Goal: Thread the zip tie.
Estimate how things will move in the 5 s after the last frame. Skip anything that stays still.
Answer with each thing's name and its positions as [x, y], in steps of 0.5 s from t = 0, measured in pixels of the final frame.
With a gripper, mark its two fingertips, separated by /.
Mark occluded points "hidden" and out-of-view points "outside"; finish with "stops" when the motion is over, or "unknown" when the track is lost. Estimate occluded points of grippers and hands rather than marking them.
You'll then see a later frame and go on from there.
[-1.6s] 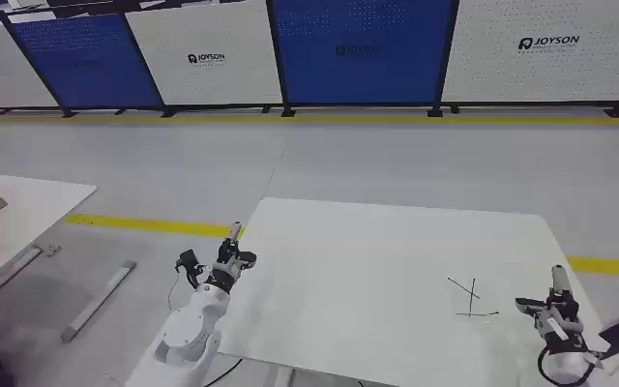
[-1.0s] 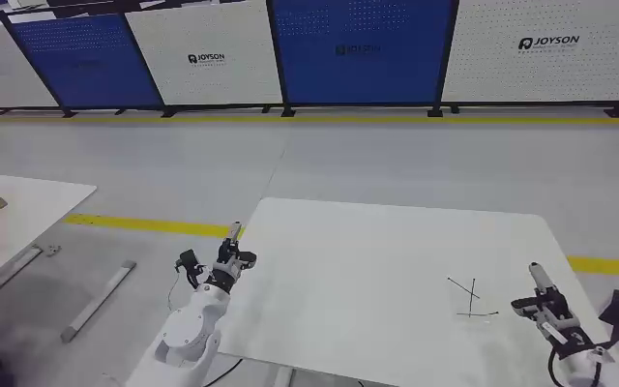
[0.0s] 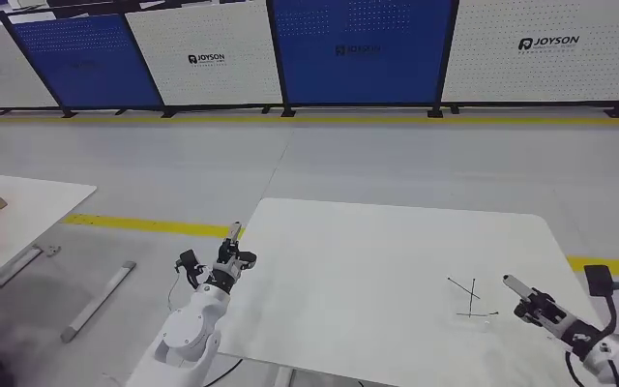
robot's right gripper: [505, 278]/[519, 304] [505, 278]/[519, 304] [489, 291]/[509, 303] [487, 294]/[508, 305] [464, 302]/[489, 311] [464, 302]/[489, 311] [471, 295]/[496, 312] [469, 296]/[495, 317] [492, 293]/[520, 321] [483, 292]/[519, 321] [478, 292]/[517, 326]

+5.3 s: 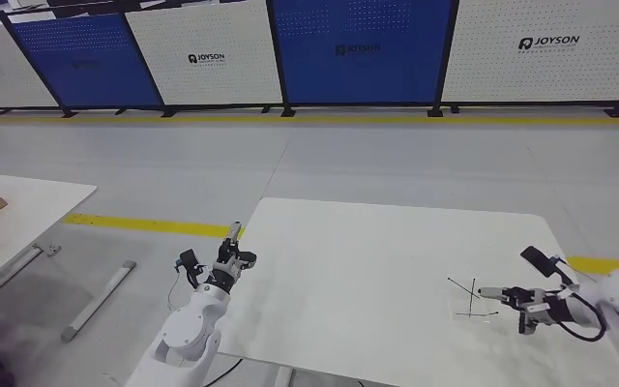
black zip tie: [478, 314] [478, 314] [478, 314] [478, 314] [478, 314] [481, 308] [480, 296] [457, 296] [448, 298] [415, 292] [409, 278]
robot's right gripper: [480, 291]/[519, 325] [484, 299]/[512, 323] [490, 308]/[504, 320] [490, 309]/[501, 318] [495, 313]/[496, 313] [500, 304]/[500, 304] [505, 302]/[505, 302] [477, 294]/[478, 294] [467, 296]/[467, 296] [434, 288]/[434, 288] [433, 275]/[433, 275]

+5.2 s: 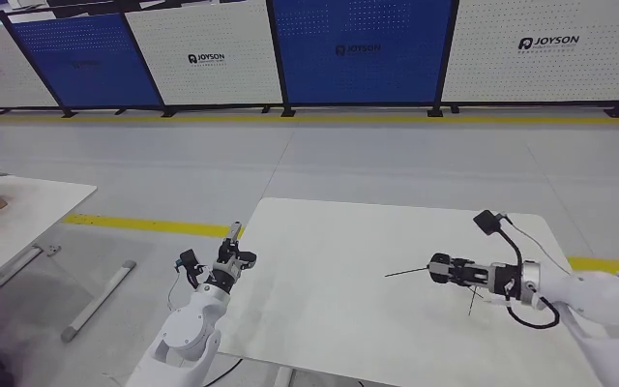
black zip tie: [407, 272] [393, 270] [385, 261] [383, 261] [384, 261] [385, 261] [375, 262] [365, 258] stops
robot's left gripper: [249, 252]/[236, 220] [249, 252]/[236, 220] [249, 252]/[236, 220] [265, 258]/[253, 222] [283, 274]/[273, 232] [292, 282]/[272, 235] [292, 282]/[272, 235] [292, 282]/[272, 235] [292, 282]/[272, 235] [292, 282]/[272, 235] [302, 285]/[279, 236]
robot's right gripper: [426, 267]/[426, 267] [413, 266]/[413, 266] [401, 255]/[401, 255] [401, 255]/[401, 254] [401, 254]/[401, 254] [395, 255]/[395, 254] [392, 255]/[392, 255] [378, 251]/[378, 250] [376, 251]/[377, 251] [375, 248]/[375, 247] [371, 249]/[372, 248]

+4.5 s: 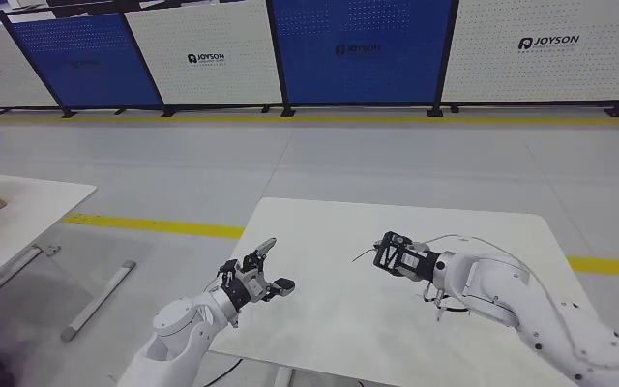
black zip tie: [365, 253] [362, 255] [359, 256] [356, 257] [353, 257] [351, 257] stops
robot's left gripper: [292, 282]/[272, 235] [302, 285]/[279, 236] [334, 305]/[315, 248] [338, 299]/[316, 242] [340, 293]/[319, 237] [349, 288]/[327, 232] [358, 285]/[335, 229] [357, 285]/[335, 230] [356, 270]/[345, 243] [356, 263]/[350, 249] [354, 256]/[353, 255]
robot's right gripper: [375, 248]/[375, 247] [371, 249]/[372, 248] [371, 249]/[372, 248] [365, 252]/[365, 252] [360, 256]/[360, 255] stops

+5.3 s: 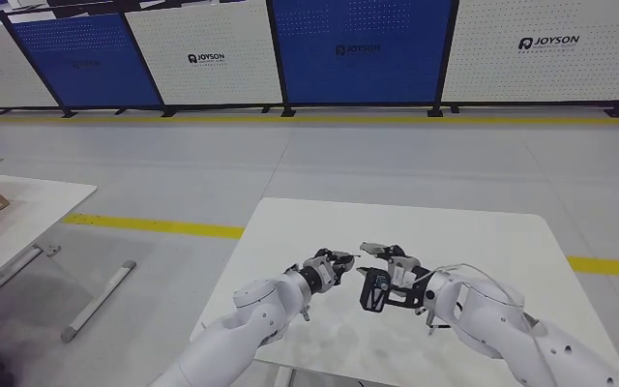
black zip tie: [346, 255] [342, 255] [338, 253] [339, 258] [336, 257] [340, 261] [342, 261] [344, 260] [345, 262] [347, 265] [352, 267]
robot's left gripper: [349, 253]/[349, 252] [343, 251]/[343, 251] [338, 249]/[338, 249] [339, 253]/[339, 253] [336, 252]/[336, 252] [341, 256]/[341, 255] [342, 257]/[342, 256] [345, 255]/[345, 255] [344, 254]/[344, 254] [347, 258]/[347, 258] [355, 262]/[355, 262]
robot's right gripper: [358, 265]/[365, 243] [378, 278]/[418, 229] [380, 278]/[418, 233] [392, 276]/[412, 260] [392, 279]/[410, 265] [393, 271]/[400, 278] [392, 272]/[397, 280] [391, 270]/[387, 289] [392, 270]/[387, 289] [392, 270]/[387, 289] [389, 274]/[384, 293]

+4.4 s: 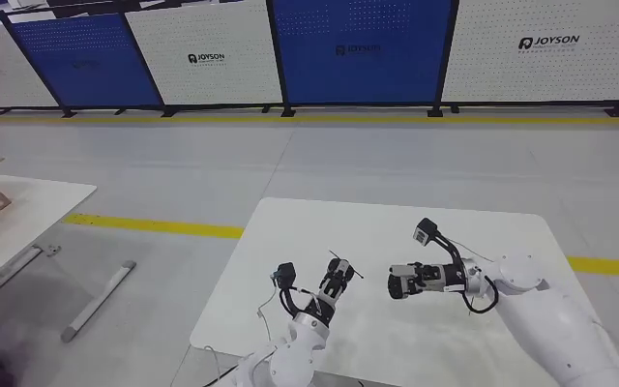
black zip tie: [346, 264] [351, 266] [356, 268] [362, 271] [360, 269] [359, 269] [359, 269] [360, 271] [360, 272] [360, 276] [361, 283]
blue and silver can: hidden hidden hidden [16, 198] [28, 207] [32, 211] stops
robot's left gripper: [347, 258]/[347, 258] [351, 261]/[351, 260] [359, 264]/[359, 264] [362, 264]/[362, 264] [361, 263]/[361, 263] [358, 262]/[359, 262] [359, 263]/[359, 263] [359, 266]/[362, 261] [350, 282]/[364, 257] [348, 280]/[367, 257] [355, 285]/[366, 259]
robot's right gripper: [392, 270]/[387, 289] [390, 272]/[385, 291] [385, 270]/[381, 294] [376, 276]/[375, 295] [377, 272]/[374, 293] [374, 278]/[372, 292] [371, 284]/[371, 284] [371, 284]/[371, 284] [372, 284]/[372, 284] [373, 286]/[373, 286] [374, 293]/[374, 294]

